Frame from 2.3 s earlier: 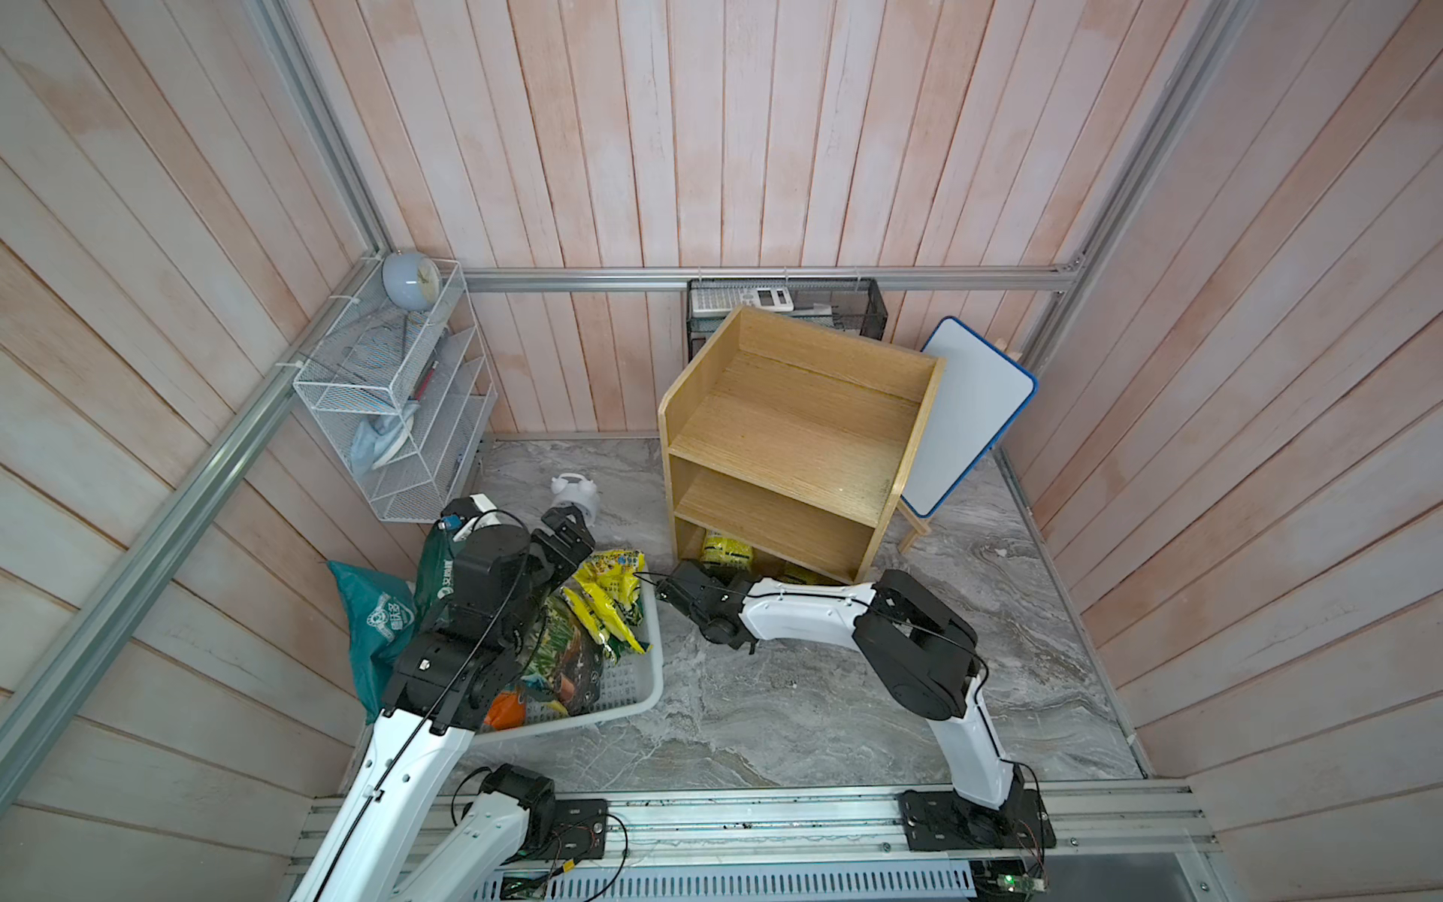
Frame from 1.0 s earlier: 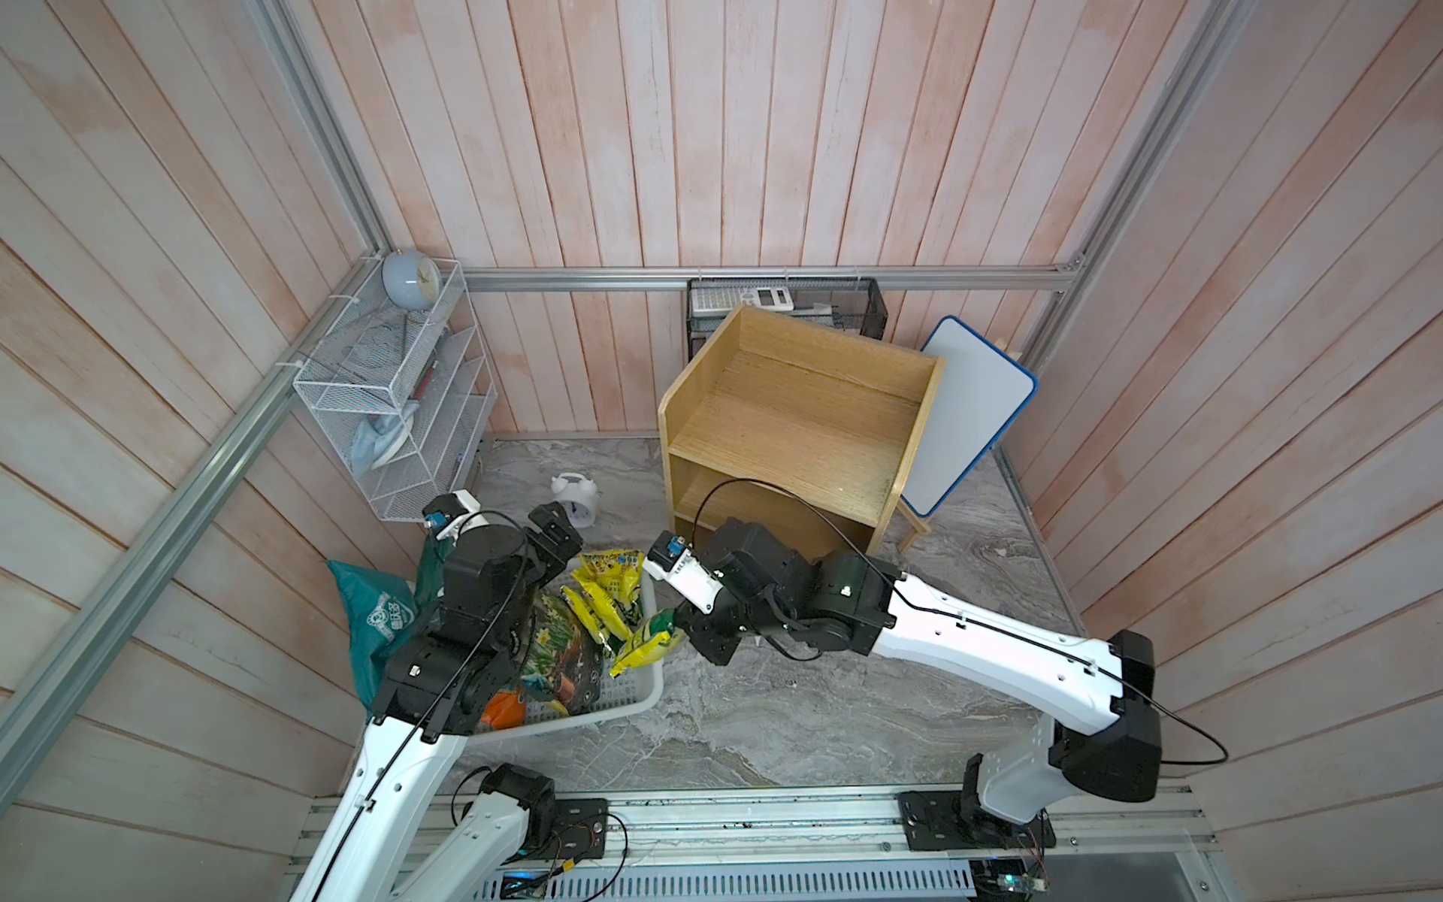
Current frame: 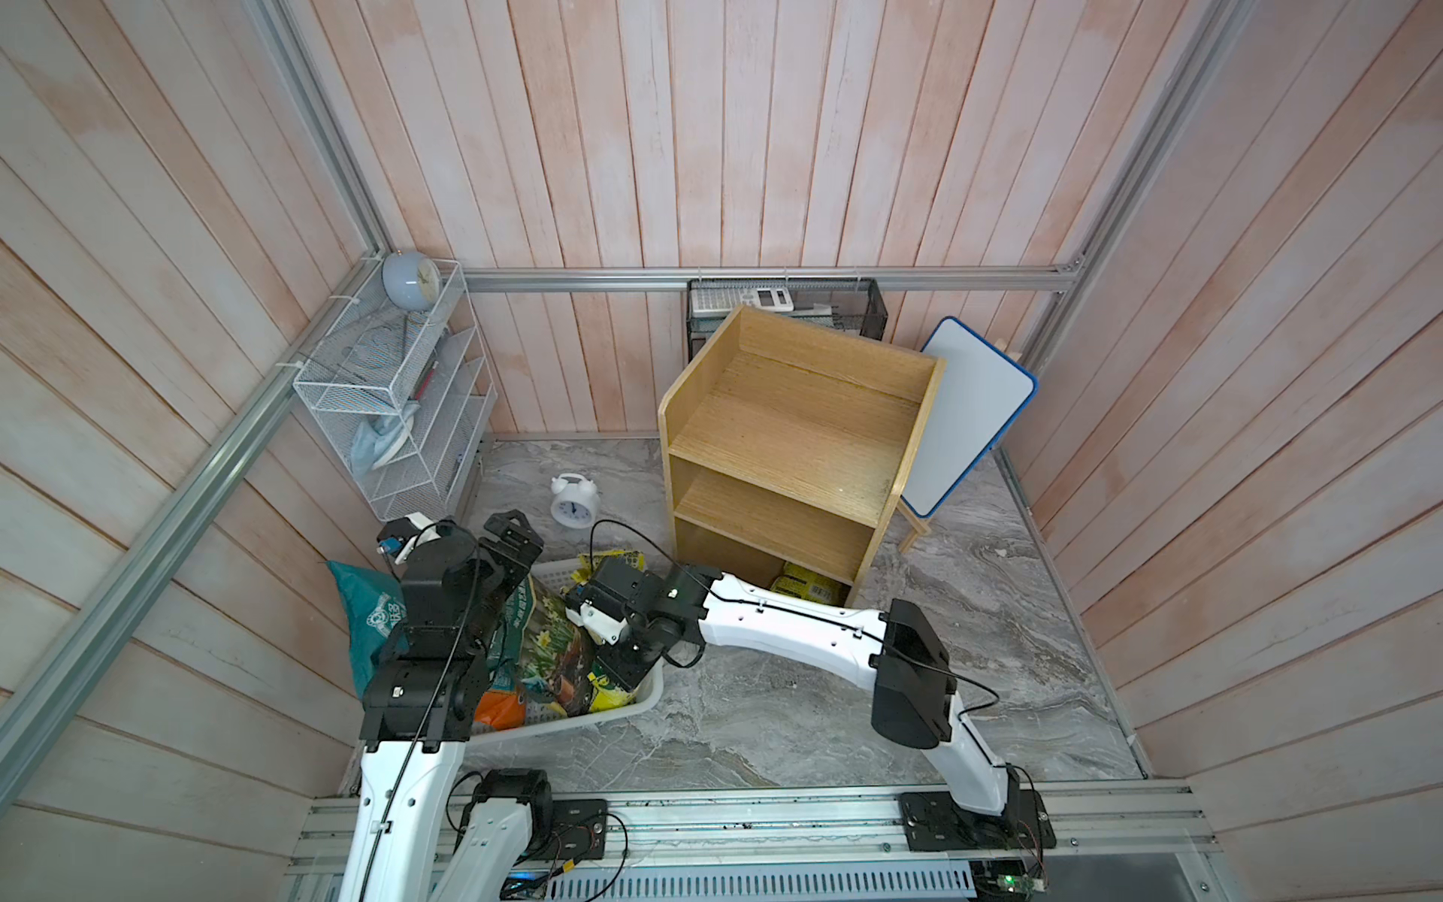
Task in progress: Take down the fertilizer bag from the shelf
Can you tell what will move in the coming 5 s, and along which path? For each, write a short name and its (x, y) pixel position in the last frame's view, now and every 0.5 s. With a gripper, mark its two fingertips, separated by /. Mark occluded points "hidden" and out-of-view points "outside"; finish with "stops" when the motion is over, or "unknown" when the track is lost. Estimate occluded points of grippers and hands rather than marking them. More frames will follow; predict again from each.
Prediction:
robot's right gripper: (612, 674)/(615, 672) (638, 669)/(654, 638) (763, 622)/(778, 590) (792, 609)/(803, 571) (797, 609)/(811, 574) (791, 623)/(811, 586) (799, 606)/(803, 599) (764, 612)/(774, 599) (784, 632)/(799, 593) (790, 611)/(795, 599) (786, 610)/(786, 610)

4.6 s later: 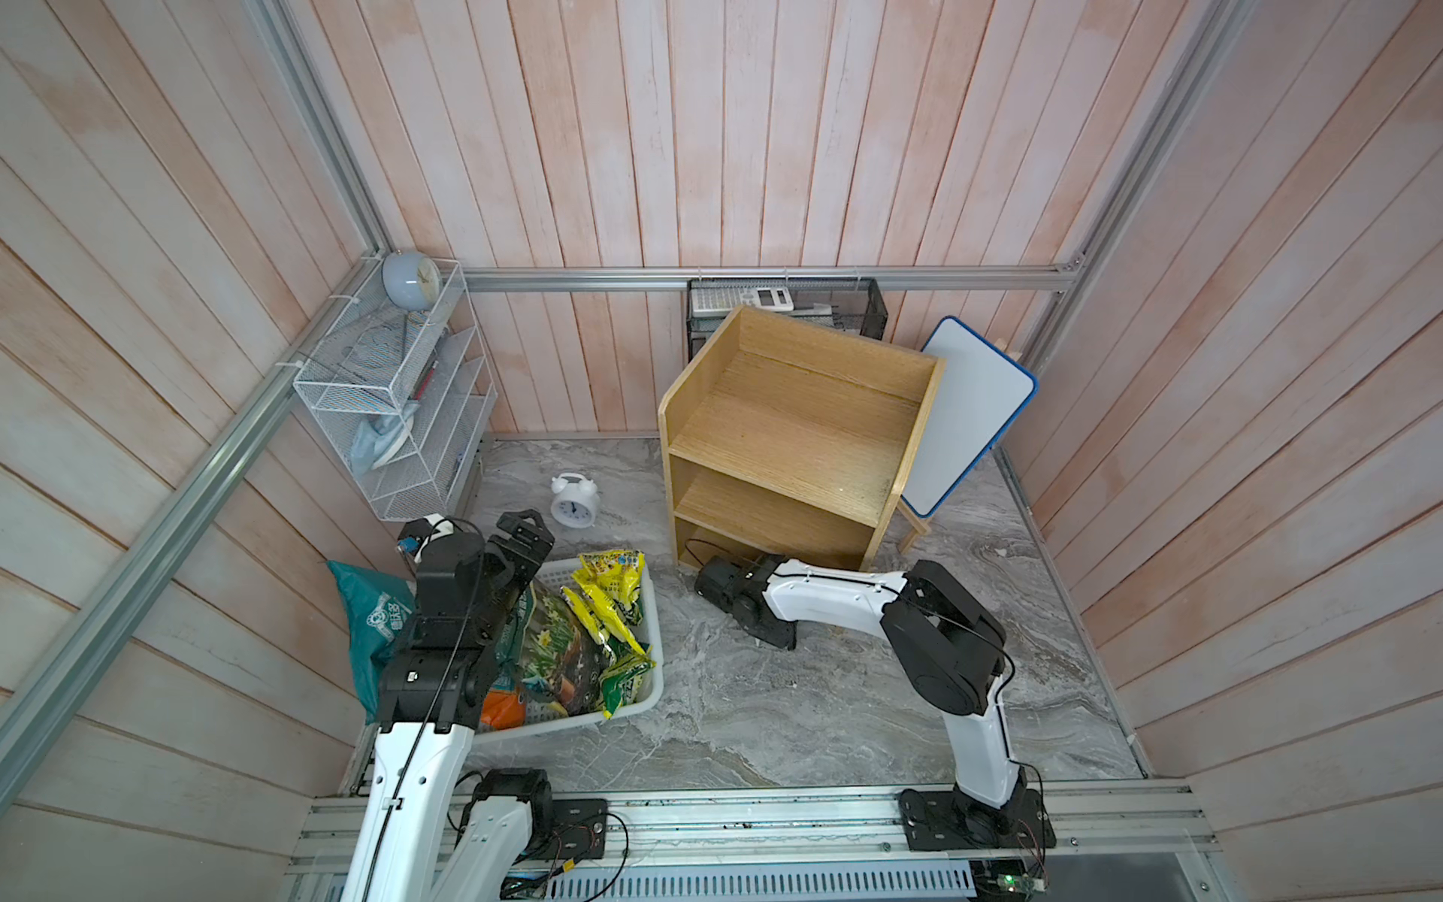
yellow fertilizer bag: hidden hidden (818, 602) (813, 603) (798, 605) (746, 596) (660, 587) (602, 612) (597, 626) stops
robot's left gripper: (503, 564)/(536, 513) (503, 564)/(536, 513) (503, 564)/(536, 513) (503, 564)/(536, 513) (503, 564)/(536, 513) (502, 564)/(535, 513) (491, 563)/(529, 513) (487, 565)/(527, 515) (470, 563)/(513, 512) (500, 534)/(552, 500) (540, 522)/(603, 510)
robot's right gripper: (791, 608)/(791, 608) (786, 608)/(787, 607) (789, 618)/(809, 571) (807, 615)/(819, 588) (794, 605)/(801, 593) (751, 594)/(761, 584) (630, 586)/(638, 582) (599, 616)/(608, 612) (591, 642)/(601, 638) (625, 629)/(651, 601) (830, 494)/(883, 478)

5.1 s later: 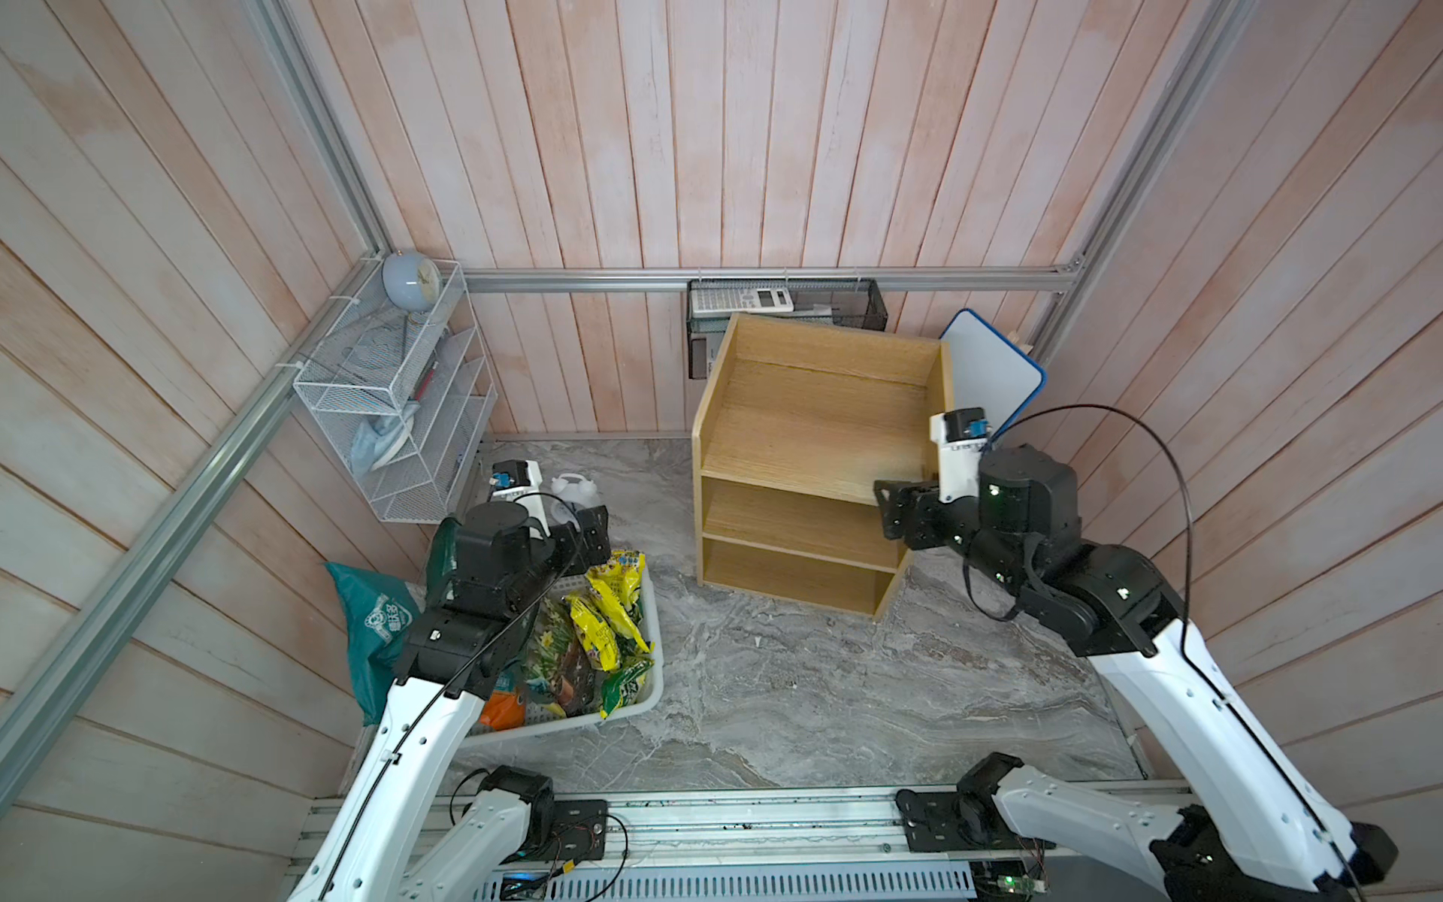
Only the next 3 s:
wooden shelf: (818, 460) (861, 467) (861, 467) (861, 467) (853, 463) stops
robot's left gripper: (542, 521)/(605, 510) (538, 524)/(601, 512) (538, 532)/(600, 521) (536, 534)/(597, 526) (536, 531)/(593, 524) (527, 532)/(584, 522) (512, 527)/(568, 513)
robot's right gripper: (877, 485)/(932, 478) (928, 507)/(981, 513) (959, 565)/(1017, 576) (981, 579)/(1036, 599) (948, 568)/(995, 582) (925, 546)/(978, 555) (924, 545)/(977, 553)

